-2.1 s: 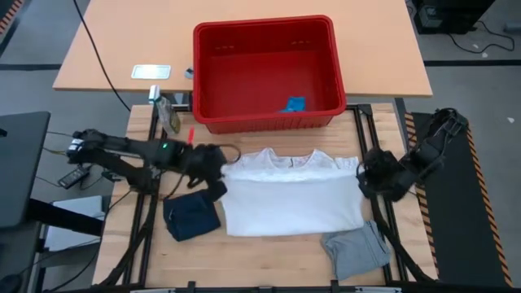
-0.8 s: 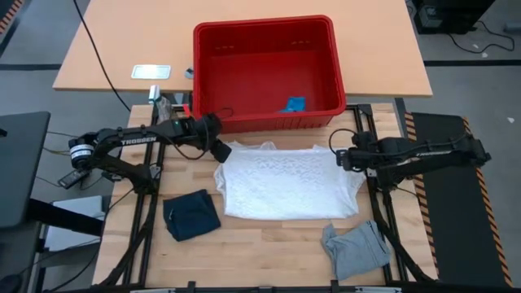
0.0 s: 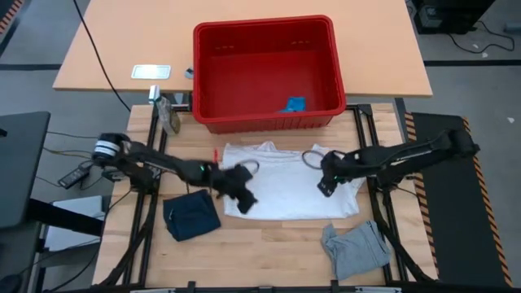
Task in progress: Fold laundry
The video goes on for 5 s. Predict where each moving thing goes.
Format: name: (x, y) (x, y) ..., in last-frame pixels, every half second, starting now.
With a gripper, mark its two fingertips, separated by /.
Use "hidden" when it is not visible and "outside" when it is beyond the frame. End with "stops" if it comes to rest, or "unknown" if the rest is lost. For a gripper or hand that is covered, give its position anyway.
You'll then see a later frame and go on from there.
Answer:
white shirt: (290, 183) (287, 186) (273, 205) (265, 209) (260, 203) (257, 202) (257, 202) (259, 206) (265, 218) (263, 203) (261, 188)
robot's left gripper: (254, 194)/(258, 200) (246, 211)/(252, 216) (232, 199)/(235, 207) (219, 165)/(220, 174) (235, 218)/(233, 229) (247, 248)/(242, 263) (255, 253)/(248, 269) (256, 262)/(256, 263) (256, 272)/(256, 272) (233, 226)/(233, 226) (225, 177)/(225, 177)
robot's right gripper: (322, 183)/(330, 175) (323, 207)/(330, 199) (288, 236)/(294, 231) (261, 242)/(266, 235) (299, 240)/(295, 227) (311, 251)/(303, 233) (313, 256)/(307, 238) (306, 254)/(303, 239) (321, 269)/(321, 267) (293, 216)/(293, 215) (275, 166)/(275, 166)

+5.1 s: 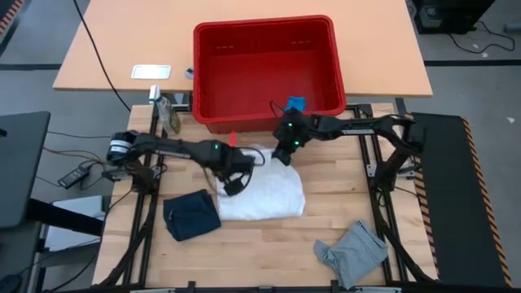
white shirt: (260, 186) (259, 178) (259, 178) (259, 178) (275, 207) (275, 207) (275, 207) (275, 206) (274, 199) (271, 188) (275, 190)
robot's left gripper: (225, 173)/(225, 173) (217, 157)/(221, 161) (234, 175)/(236, 181) (243, 210)/(245, 215) (256, 235)/(258, 241) (248, 242)/(250, 257) (249, 235)/(251, 245) (252, 240)/(252, 241) (236, 189)/(236, 190) (237, 173)/(241, 175) (245, 161)/(250, 165)
robot's right gripper: (271, 158)/(271, 157) (276, 141)/(283, 135) (279, 176)/(281, 169) (296, 200)/(298, 195) (312, 227)/(312, 221) (320, 239)/(316, 226) (311, 236)/(310, 225) (317, 238)/(317, 237) (308, 186)/(308, 186) (298, 171)/(303, 169) (292, 174)/(295, 169)

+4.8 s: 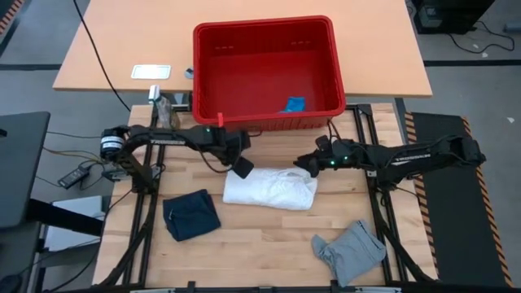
white shirt: (270, 188) (281, 192) (293, 196) (298, 195) (297, 197) (320, 206) (324, 208) stops
small blue garment: (294, 107) (294, 107) (294, 107) (294, 107) (294, 107) (294, 107) (294, 107) (294, 107) (294, 108) (293, 115) (292, 121)
red plastic bin: (269, 74) (269, 74) (269, 74) (269, 74) (269, 74) (269, 74) (269, 74) (269, 74) (268, 75) (268, 81) (267, 86)
robot's left gripper: (237, 164)/(243, 168) (247, 178)/(252, 183) (264, 209)/(270, 212) (296, 208)/(300, 211) (284, 186)/(288, 191) (268, 172)/(273, 177) (268, 144)/(273, 148) (258, 117)/(264, 122) (248, 143)/(250, 149) (236, 99)/(239, 105) (240, 108)/(244, 113)
robot's right gripper: (294, 162)/(298, 159) (290, 187)/(292, 183) (306, 195)/(307, 193) (314, 176)/(316, 175) (300, 189)/(302, 187) (322, 207)/(324, 204) (315, 203)/(315, 200) (295, 163)/(295, 162) (284, 91)/(287, 89) (278, 121)/(281, 119) (288, 110)/(292, 106)

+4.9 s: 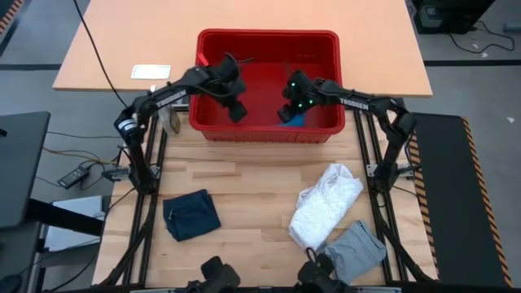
small blue garment: (292, 121) (291, 121) (287, 99) (281, 97) (269, 124) (264, 170) (265, 208) (265, 212) (265, 212) (265, 212) (259, 197)
robot's left gripper: (240, 107)/(243, 112) (249, 98)/(253, 102) (250, 93)/(254, 97) (243, 76)/(246, 82) (238, 94)/(240, 104) (244, 128)/(249, 136) (236, 170)/(242, 178) (263, 180)/(264, 189) (267, 197)/(264, 204) (273, 205)/(271, 210) (261, 190)/(261, 190)
robot's right gripper: (282, 116)/(286, 113) (294, 115)/(301, 107) (298, 112)/(298, 111) (295, 73)/(296, 72) (272, 123)/(272, 123) (275, 185)/(275, 184) (265, 200)/(265, 195) (292, 188)/(296, 178) (305, 200)/(309, 194) (303, 200)/(307, 195) (312, 190)/(317, 185)

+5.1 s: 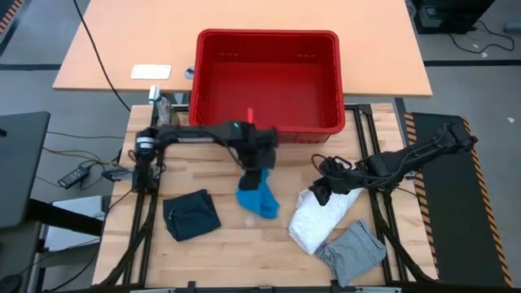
small blue garment: (257, 193) (246, 181) (239, 177) (236, 188) (236, 188) (249, 167) (254, 161) (250, 171) (246, 181) stops
robot's left gripper: (260, 182)/(260, 182) (250, 148)/(250, 148) (240, 153)/(240, 153) (232, 173)/(232, 173) (233, 157)/(233, 158) (230, 131)/(230, 132) (236, 189)/(236, 189) (232, 186)/(232, 186) (224, 167)/(226, 168) (220, 168)/(224, 172) (219, 181)/(222, 186)
robot's right gripper: (310, 189)/(315, 184) (281, 186)/(285, 177) (266, 179)/(270, 168) (255, 183)/(255, 173) (254, 187)/(254, 186) (275, 157)/(275, 156) (293, 204)/(293, 203) (285, 185)/(285, 185) (277, 170)/(280, 166) (273, 177)/(280, 174) (262, 181)/(269, 180)

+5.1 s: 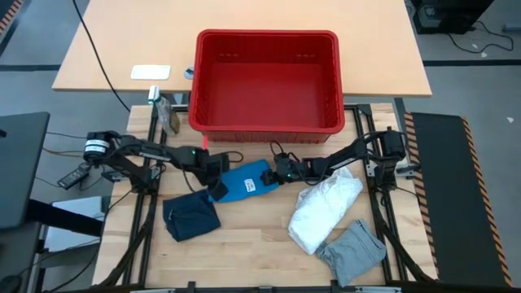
small blue garment: (245, 181) (245, 183) (287, 172) (287, 170) (263, 194) (280, 184) (285, 181) (285, 181) (283, 182) (280, 182) (290, 192)
robot's left gripper: (216, 184)/(219, 189) (221, 184)/(224, 188) (232, 180)/(235, 184) (242, 168)/(245, 173) (218, 170)/(221, 175) (225, 169)/(227, 174) (237, 170)/(240, 175) (253, 176)/(258, 184) (266, 182)/(272, 190) (270, 188)/(270, 188) (275, 197)/(275, 198)
robot's right gripper: (263, 181)/(269, 181) (264, 185)/(264, 185) (305, 161)/(306, 161) (274, 171)/(274, 170) (261, 198)/(261, 198) (286, 185)/(286, 185) (289, 175)/(298, 173) (291, 175)/(304, 167) (292, 187)/(304, 180) (289, 188)/(289, 187) (300, 190)/(300, 190)

